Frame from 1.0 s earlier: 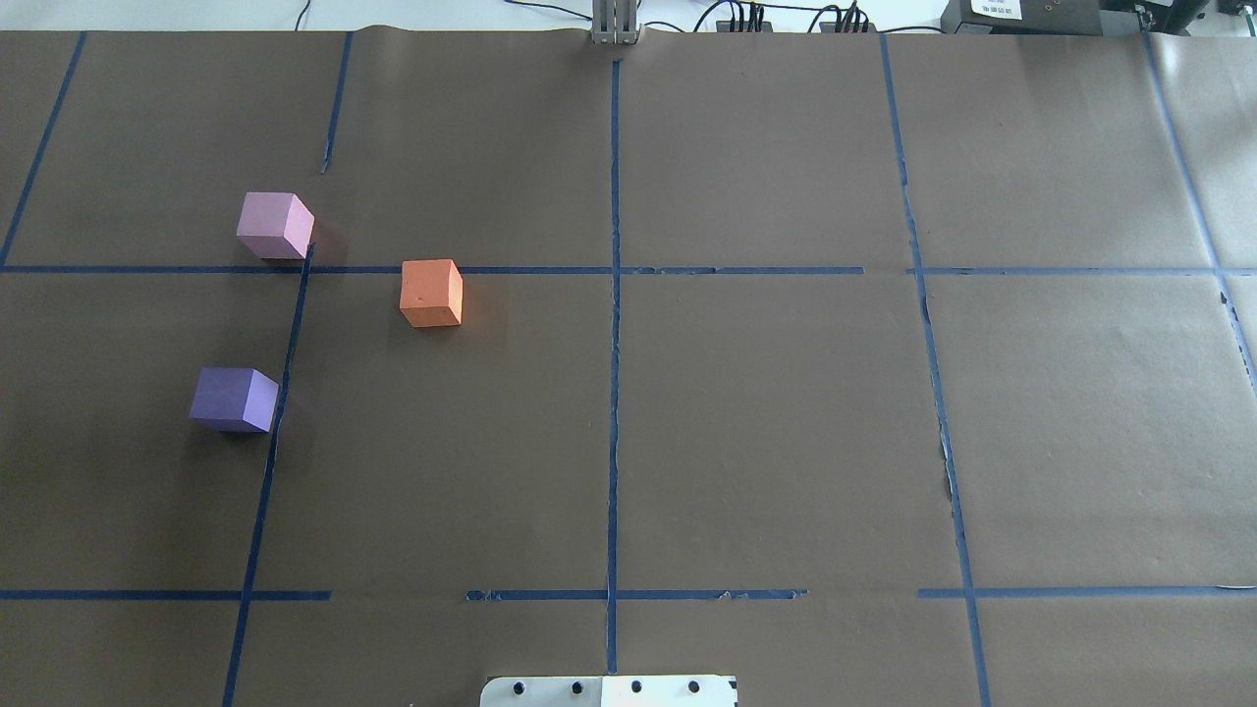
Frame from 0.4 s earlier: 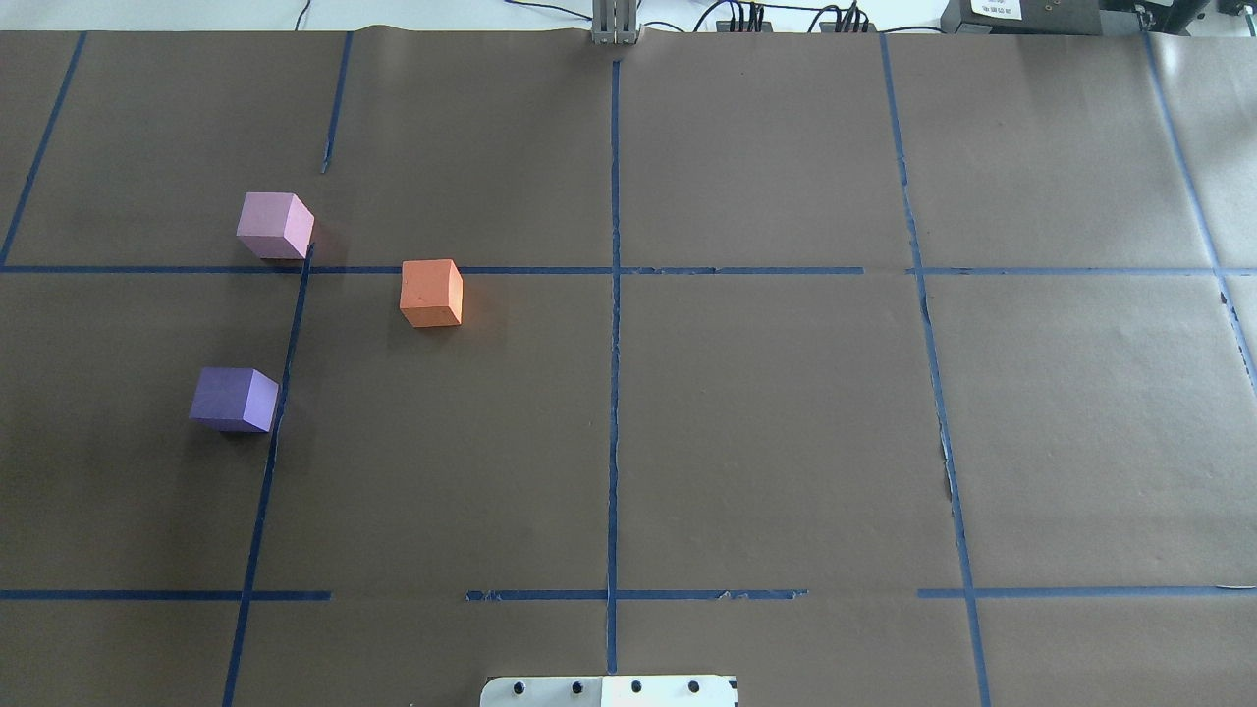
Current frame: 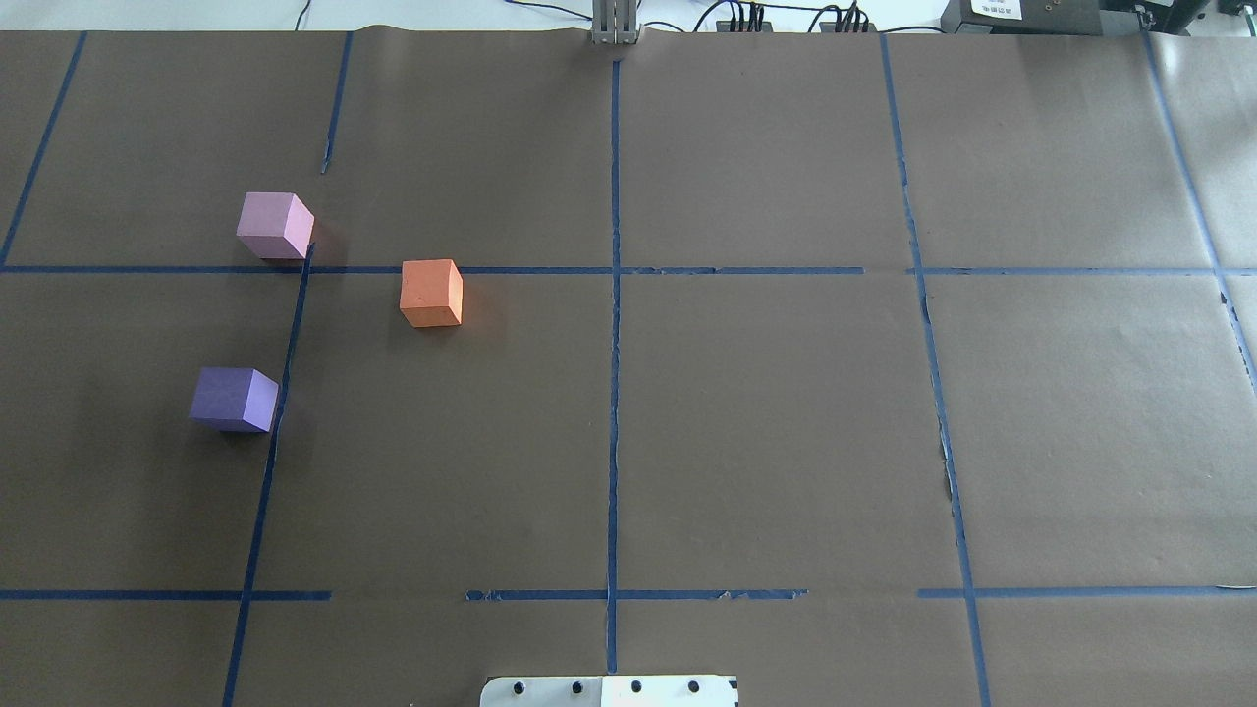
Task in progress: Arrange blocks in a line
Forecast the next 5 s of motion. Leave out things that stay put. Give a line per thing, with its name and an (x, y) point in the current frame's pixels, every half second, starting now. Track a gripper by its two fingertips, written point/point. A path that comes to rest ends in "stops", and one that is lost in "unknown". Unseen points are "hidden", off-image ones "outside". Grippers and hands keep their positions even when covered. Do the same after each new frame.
orange block: (430, 293) (430, 293) (430, 293) (430, 293) (427, 291) (405, 278) (383, 264) (304, 261) (245, 282) (250, 292) (256, 301)
black robot gripper: outside outside (353, 259)/(430, 249) (367, 273)/(444, 265) (388, 295)/(464, 290) (369, 284)/(439, 282) (349, 272)/(413, 274) (272, 263)/(329, 275) (214, 284)/(267, 298) (185, 266)/(249, 277) (158, 247)/(232, 255)

